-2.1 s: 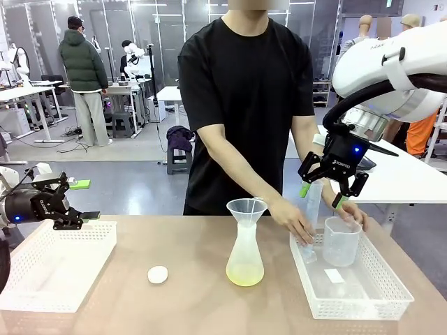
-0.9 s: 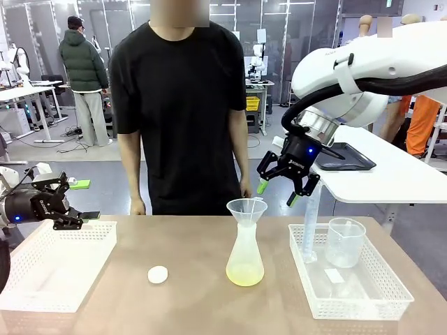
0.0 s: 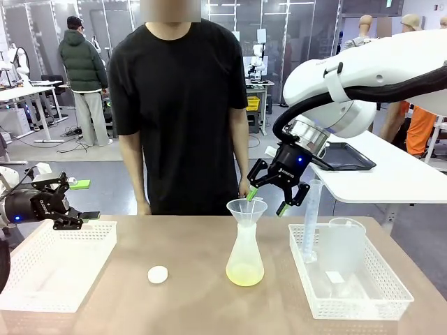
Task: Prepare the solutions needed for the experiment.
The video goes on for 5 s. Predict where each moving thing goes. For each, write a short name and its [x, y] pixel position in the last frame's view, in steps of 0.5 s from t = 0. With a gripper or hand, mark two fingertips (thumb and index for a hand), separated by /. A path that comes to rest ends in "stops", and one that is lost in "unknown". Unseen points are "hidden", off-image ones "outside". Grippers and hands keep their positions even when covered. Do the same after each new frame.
clear plastic funnel: [247, 214] [247, 214] [247, 214] [248, 214] [248, 214] [248, 208] [251, 195] [248, 190] [244, 184] [246, 179] [265, 180]
hand on the left: [150, 219]/[145, 227] [159, 221]/[155, 229] stops
hand on the right: [240, 195]/[244, 201] [254, 202]/[258, 209] [258, 207]/[262, 213] [258, 209]/[263, 215] [258, 209]/[263, 215] [258, 210]/[263, 216] [258, 211]/[264, 216] [257, 211]/[264, 216] [257, 211]/[263, 216] [258, 211]/[264, 216] [255, 209]/[261, 214]
robot's right gripper: [277, 217]/[249, 202] [271, 221]/[249, 208] [264, 221]/[254, 216] [260, 219]/[258, 218] [259, 219]/[258, 218] [260, 211]/[259, 211] [263, 200]/[262, 199] [262, 191]/[261, 191] [256, 188]/[255, 188] [257, 182]/[256, 182] [265, 181]/[264, 181]

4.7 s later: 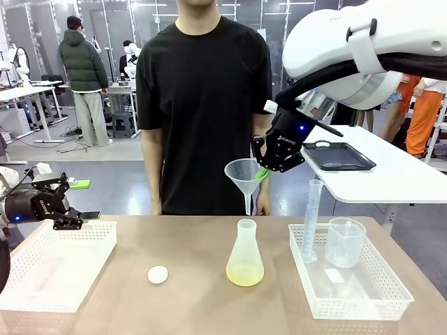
clear plastic funnel: [247, 177] [277, 183] [308, 190] [334, 196] [335, 201] [340, 221] [345, 240] [347, 246] [347, 274] [348, 282] [349, 281]
conical flask with yellow liquid: [245, 257] [245, 257] [245, 257] [245, 257] [245, 257] [242, 255] [220, 229] [210, 217] [220, 218] [223, 217] [215, 215]
white screw cap: [158, 274] [158, 274] [158, 274] [158, 274] [158, 274] [158, 274] [158, 274] [158, 274] [158, 274] [158, 274] [187, 199]
hand on the left: [161, 221]/[158, 229] [162, 220]/[158, 228] [162, 220]/[158, 228] [162, 218]/[158, 227] [161, 214]/[158, 221] [160, 211]/[158, 218] [159, 210]/[157, 217] [159, 209]/[155, 215] [162, 230]/[153, 239] [167, 264]/[162, 278] [191, 191]/[188, 210]
hand on the right: [258, 211]/[264, 216] [253, 208]/[258, 213] [249, 204]/[253, 210] [244, 204]/[249, 211] [240, 218]/[252, 228] [234, 222]/[249, 234] [222, 192]/[221, 206] [218, 184]/[212, 200] [224, 182]/[222, 198] [224, 180]/[224, 195] [215, 179]/[214, 194]
robot's right gripper: [259, 180]/[258, 180] [279, 183]/[278, 183] [326, 194]/[325, 193] [349, 202]/[348, 201] [350, 202]/[348, 201] [357, 229]/[355, 228] [361, 248]/[360, 247] [367, 251]/[359, 245] [371, 255]/[349, 240] stops

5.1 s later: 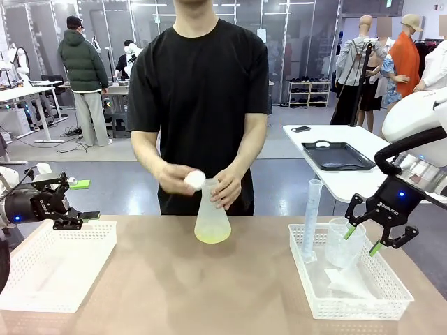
clear plastic funnel: [349, 281] [352, 278] [355, 275] [357, 272] stops
conical flask with yellow liquid: [212, 215] [209, 213] [205, 211] [207, 212] [207, 212] [205, 212] [204, 211] [202, 220] [198, 236] [195, 259] [195, 259]
white screw cap: [195, 181] [199, 180] [203, 179] [204, 180] [204, 181] [204, 180] [203, 180] [201, 189] [198, 203] [193, 228] [193, 228]
hand on the left: [196, 171]/[193, 191] [202, 171]/[200, 186] [207, 172]/[206, 181] [204, 167]/[199, 174] [203, 168]/[199, 174] [203, 173]/[205, 178] [203, 175]/[204, 184] [204, 183]/[199, 194] [203, 195]/[194, 207] [201, 218]/[191, 232] [186, 210]/[182, 214]
hand on the right: [212, 179]/[212, 193] [210, 178]/[206, 193] [208, 177]/[200, 192] [210, 177]/[204, 193] [211, 177]/[205, 194] [210, 175]/[204, 193] [209, 175]/[204, 192] [216, 181]/[214, 194] [228, 191]/[231, 198] [255, 202]/[258, 207] [249, 200]/[252, 207]
robot's right gripper: [371, 255]/[348, 240] [353, 247]/[333, 233] [340, 233]/[323, 217] [346, 218]/[335, 200] [339, 216]/[339, 195] [339, 208]/[341, 187] stops

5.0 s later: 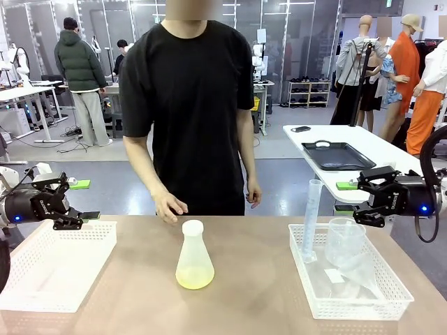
clear plastic funnel: [358, 271] [358, 271] [358, 271] [358, 269] [354, 258] [351, 247] [345, 225] [334, 168] [335, 144] [339, 146] [343, 149]
white perforated basket: [348, 272] [348, 272] [348, 272] [347, 270] [343, 260] [339, 250] [333, 228] [323, 169] [326, 147] [330, 149] [333, 151]
graduated cylinder: [312, 222] [312, 222] [312, 222] [311, 220] [310, 212] [308, 204] [305, 187] [299, 144] [307, 127] [311, 129] [316, 132]
clear plastic beaker: [344, 242] [344, 242] [344, 242] [344, 240] [341, 232] [339, 224] [334, 206] [322, 157] [326, 136] [330, 139] [334, 141]
hand on the left: [186, 210]/[182, 214] [190, 201]/[193, 206] [219, 205]/[223, 210] [269, 210]/[273, 218] [288, 221]/[293, 230] [307, 233]/[312, 243] [321, 228]/[327, 238] [317, 167]/[322, 172] [325, 146]/[329, 150] [329, 147]/[332, 152] [332, 148]/[335, 154]
hand on the right: [249, 200]/[252, 207] [244, 193]/[246, 200] [257, 188]/[260, 193] [280, 185]/[275, 189] [289, 188]/[290, 195] [297, 192]/[305, 202] [302, 186]/[314, 197] [295, 148]/[306, 155] [304, 129]/[312, 134] [309, 132]/[316, 137] [313, 134]/[321, 139]
robot's left gripper: [92, 186]/[100, 213] [99, 184]/[107, 210] [130, 181]/[136, 202] [151, 192]/[158, 203] [153, 193]/[160, 202] [155, 192]/[161, 200] [163, 197]/[173, 199] [168, 206]/[186, 205] [168, 208]/[187, 207] [175, 211]/[196, 205] [165, 218]/[191, 211]

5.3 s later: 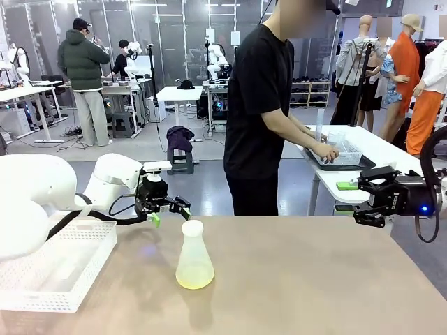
hand on the left: [335, 149]/[337, 155] [335, 149]/[338, 156] [338, 149]/[341, 155] [345, 149]/[347, 156] [350, 150]/[353, 156] stops
robot's left gripper: [161, 224]/[189, 218] [166, 226]/[196, 220] [170, 229]/[200, 223] [173, 229]/[202, 224] [175, 232]/[205, 225] [178, 242]/[208, 233] [178, 253]/[210, 244] [179, 249]/[210, 239] [185, 251]/[209, 244] [194, 249]/[202, 247] [193, 246]/[202, 244]

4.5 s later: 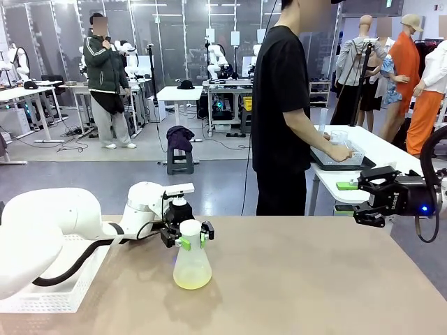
conical flask with yellow liquid: [192, 259] [193, 256] [193, 254] [183, 234] [166, 202] [140, 184] [103, 195] [82, 211] [76, 225] [78, 225] [68, 218]
white screw cap: [191, 227] [192, 223] [194, 220] [185, 200] [168, 170] [140, 153] [98, 162] [71, 179] [63, 194] [66, 195] [55, 190]
robot's left gripper: [194, 249]/[202, 247] [193, 246]/[202, 244] [196, 248]/[206, 246] [189, 224]/[199, 223] [170, 195]/[179, 193] [149, 164]/[157, 161] [111, 181]/[118, 178] [88, 206]/[95, 200] [84, 209]/[90, 203] [86, 210]/[92, 204] [80, 202]/[85, 195]

